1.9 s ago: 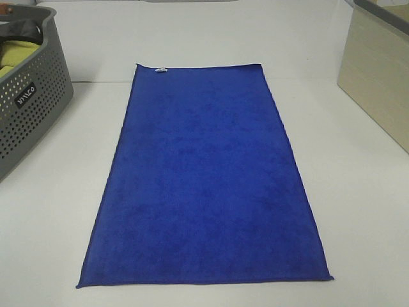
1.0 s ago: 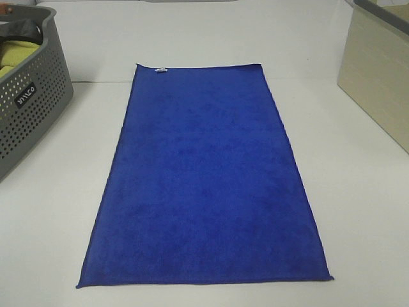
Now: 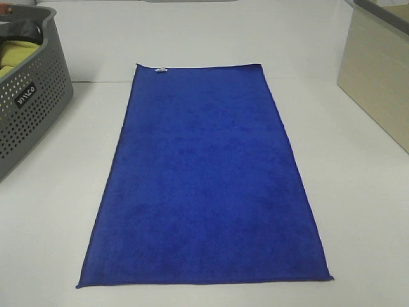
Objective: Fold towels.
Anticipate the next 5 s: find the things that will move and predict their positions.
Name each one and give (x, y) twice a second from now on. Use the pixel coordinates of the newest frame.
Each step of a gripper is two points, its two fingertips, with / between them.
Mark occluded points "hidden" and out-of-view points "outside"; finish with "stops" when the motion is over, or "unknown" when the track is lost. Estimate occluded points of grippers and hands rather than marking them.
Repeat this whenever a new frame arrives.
left gripper: outside outside outside outside outside outside outside outside (88, 198)/(54, 221) (105, 223)/(69, 242) (115, 230)/(92, 242)
right gripper: outside outside outside outside outside outside outside outside (327, 205)/(372, 223) (312, 221)/(353, 239) (301, 228)/(329, 241)

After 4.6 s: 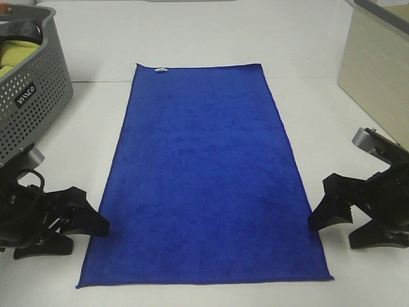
blue towel: (203, 185) (204, 184) (204, 185) (203, 195) (202, 205) (201, 165) (200, 135) (197, 115) (196, 106) (197, 109) (199, 113)
left gripper: (108, 228)/(72, 246) (117, 230)/(97, 241) (124, 233)/(117, 239) (111, 244)/(106, 249) (102, 256)/(98, 262) (111, 187)/(108, 192) (128, 105)/(126, 108) (134, 66)/(130, 69) (135, 56)/(128, 61) (138, 71)/(122, 78) (140, 86)/(116, 96)
right gripper: (309, 224)/(350, 242) (299, 229)/(323, 240) (292, 236)/(301, 241) (302, 254)/(307, 259) (309, 273)/(314, 278) (297, 186)/(301, 190) (280, 106)/(283, 110) (269, 75)/(272, 78) (263, 69)/(271, 71) (263, 79)/(281, 84) (263, 89)/(291, 96)

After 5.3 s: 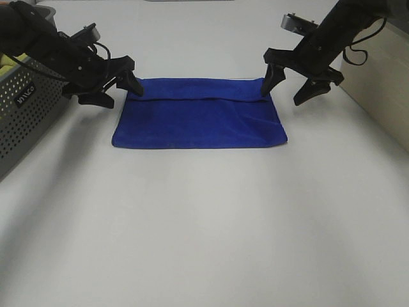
blue towel: (199, 114) (199, 114) (199, 114) (201, 114) (202, 117) (199, 128) (196, 128) (194, 127) (191, 130) (190, 136) (190, 136)
left gripper: (141, 93)/(113, 105) (140, 111)/(112, 123) (143, 122)/(113, 133) (148, 127)/(125, 134) (142, 138)/(138, 139) (127, 148)/(123, 149) (124, 135)/(120, 136) (121, 122)/(117, 124) (121, 115)/(117, 116) (129, 114)/(115, 118) (134, 109)/(98, 118)
right gripper: (263, 95)/(296, 102) (267, 106)/(299, 118) (266, 117)/(296, 131) (261, 126)/(282, 136) (267, 135)/(272, 136) (279, 143)/(283, 143) (276, 132)/(281, 132) (274, 122)/(278, 122) (271, 120)/(275, 121) (263, 131)/(280, 136) (261, 123)/(300, 136)

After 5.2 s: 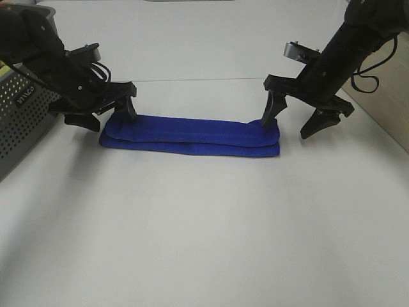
blue towel: (190, 136) (191, 136) (194, 137) (169, 128) (179, 122) (201, 123) (210, 124) stops
left gripper: (135, 119)/(99, 129) (136, 127)/(103, 135) (137, 127)/(132, 129) (110, 106)/(105, 108) (147, 84)/(142, 86) (207, 85)/(196, 91) (235, 76)/(208, 91) (212, 52)/(186, 68) (190, 29)/(164, 45) (167, 13)/(140, 27) (145, 13)/(115, 20)
right gripper: (263, 124)/(302, 136) (263, 123)/(302, 135) (263, 120)/(302, 132) (263, 121)/(302, 132) (262, 123)/(301, 134) (261, 126)/(301, 137) (257, 125)/(295, 138) (240, 112)/(273, 131) (223, 100)/(250, 124) (217, 88)/(242, 114) (232, 77)/(264, 101)

